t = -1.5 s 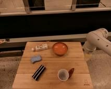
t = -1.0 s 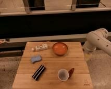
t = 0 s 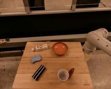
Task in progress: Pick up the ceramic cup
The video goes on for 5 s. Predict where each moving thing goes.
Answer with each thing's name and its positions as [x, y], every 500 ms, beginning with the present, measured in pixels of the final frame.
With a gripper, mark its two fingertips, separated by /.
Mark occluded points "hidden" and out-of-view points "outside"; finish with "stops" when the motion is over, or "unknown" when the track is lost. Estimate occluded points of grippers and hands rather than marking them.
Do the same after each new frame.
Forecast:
robot's right gripper: [86, 64]/[82, 52] [86, 64]/[82, 52] [86, 64]/[82, 52] [86, 64]/[82, 52] [84, 66]/[80, 54] [82, 69]/[78, 56] [80, 70]/[74, 57] [79, 72]/[71, 59] [76, 74]/[67, 61] [73, 77]/[64, 65] [70, 79]/[61, 67]

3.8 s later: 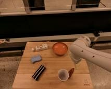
white cup: [63, 75] [63, 75] [63, 75] [63, 75] [62, 75] [62, 74] [62, 74] [61, 74] stops
robot's right gripper: [77, 73]/[69, 60] [74, 77]/[64, 64] [71, 78]/[61, 66] [70, 79]/[61, 67] [70, 80]/[60, 68] [70, 81]/[61, 69] [69, 82]/[60, 70] [69, 82]/[60, 71] [69, 82]/[60, 71] stops

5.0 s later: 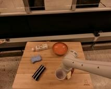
white cup: [61, 74] [60, 74] [60, 74] [60, 74] [59, 74] [59, 74] [58, 74] [58, 75] [58, 75] stops
robot's right gripper: [68, 82]/[59, 71] [68, 82]/[59, 71] [67, 82]/[59, 71] [67, 82]/[58, 72] [65, 81]/[59, 73] [62, 78]/[61, 76] [62, 76]/[61, 75] [62, 74]/[61, 73] [61, 73]/[61, 72] [60, 73]/[60, 73] [60, 74]/[59, 73]

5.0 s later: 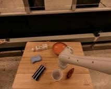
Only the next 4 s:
white cup: [57, 75] [56, 75] [56, 76] [55, 77] [55, 77] [54, 78] [54, 78] [53, 79] [53, 79]
robot's right gripper: [60, 74]/[59, 73] [60, 74]/[59, 73] [59, 75]/[59, 74] [59, 75]/[58, 74] [59, 75]/[58, 74] [58, 77]/[57, 76] [57, 80]/[55, 77] [56, 79]/[55, 78] [57, 82]/[54, 78]

